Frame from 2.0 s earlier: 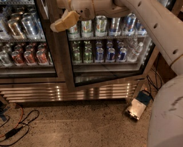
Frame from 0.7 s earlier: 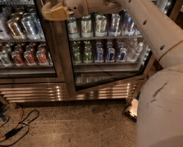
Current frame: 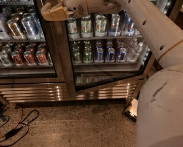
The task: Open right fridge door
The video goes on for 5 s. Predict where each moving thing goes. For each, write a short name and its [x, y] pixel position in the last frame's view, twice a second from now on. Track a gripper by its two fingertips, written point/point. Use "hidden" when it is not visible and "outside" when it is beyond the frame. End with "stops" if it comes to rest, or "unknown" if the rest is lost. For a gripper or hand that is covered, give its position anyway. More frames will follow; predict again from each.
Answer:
steel-framed glass fridge door: [110, 40] [110, 39] [110, 39] [110, 40] [110, 41] [110, 42] [110, 42] [110, 42] [110, 42] [113, 46] [114, 48]
robot gripper: [42, 13]/[43, 9] [44, 20]/[43, 8] [47, 28]/[43, 6] [46, 23]/[43, 8] [44, 18]/[43, 10] [44, 14]/[43, 11] [43, 14]/[43, 11] [44, 15]/[43, 11] [44, 19]/[43, 10] [55, 21]/[55, 18] [62, 26]/[62, 23]

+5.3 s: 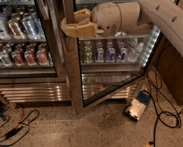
steel-framed glass fridge door: [114, 48] [115, 49] [115, 49] [115, 50] [116, 51] [116, 51] [116, 51] [118, 52] [120, 55] [121, 56] [120, 55]
robot gripper: [62, 26]/[62, 23] [64, 32]/[60, 21] [67, 38]/[58, 19] [84, 43]/[63, 13] [101, 48]/[68, 8] [112, 51]/[71, 4] [112, 52]/[69, 4] [122, 58]/[70, 6] [140, 52]/[84, 4] [162, 35]/[124, 0] [152, 25]/[120, 0]

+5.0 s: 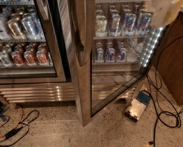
steel-framed glass fridge door: [120, 55] [120, 55] [123, 57] [130, 61] [137, 64] [135, 63] [140, 65] [148, 68] [160, 72] [167, 72] [172, 71]
robot gripper: [152, 25]/[120, 0] [133, 42]/[105, 16] [129, 70]/[125, 63] [143, 80]/[143, 76] [146, 80]/[145, 76] [150, 82]/[149, 78] outside outside outside outside outside

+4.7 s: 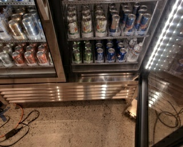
steel-framed glass fridge door: [169, 72] [173, 70] [176, 66] [177, 61] [178, 57] [179, 53] [179, 50] [179, 45] stops
robot gripper: outside outside outside [146, 101]/[145, 97] [140, 96]/[140, 91] [132, 87]/[132, 83] [124, 78]/[124, 75] [114, 53]/[115, 50] [108, 38]/[108, 35] [105, 30]/[105, 27] [105, 30]/[105, 27]

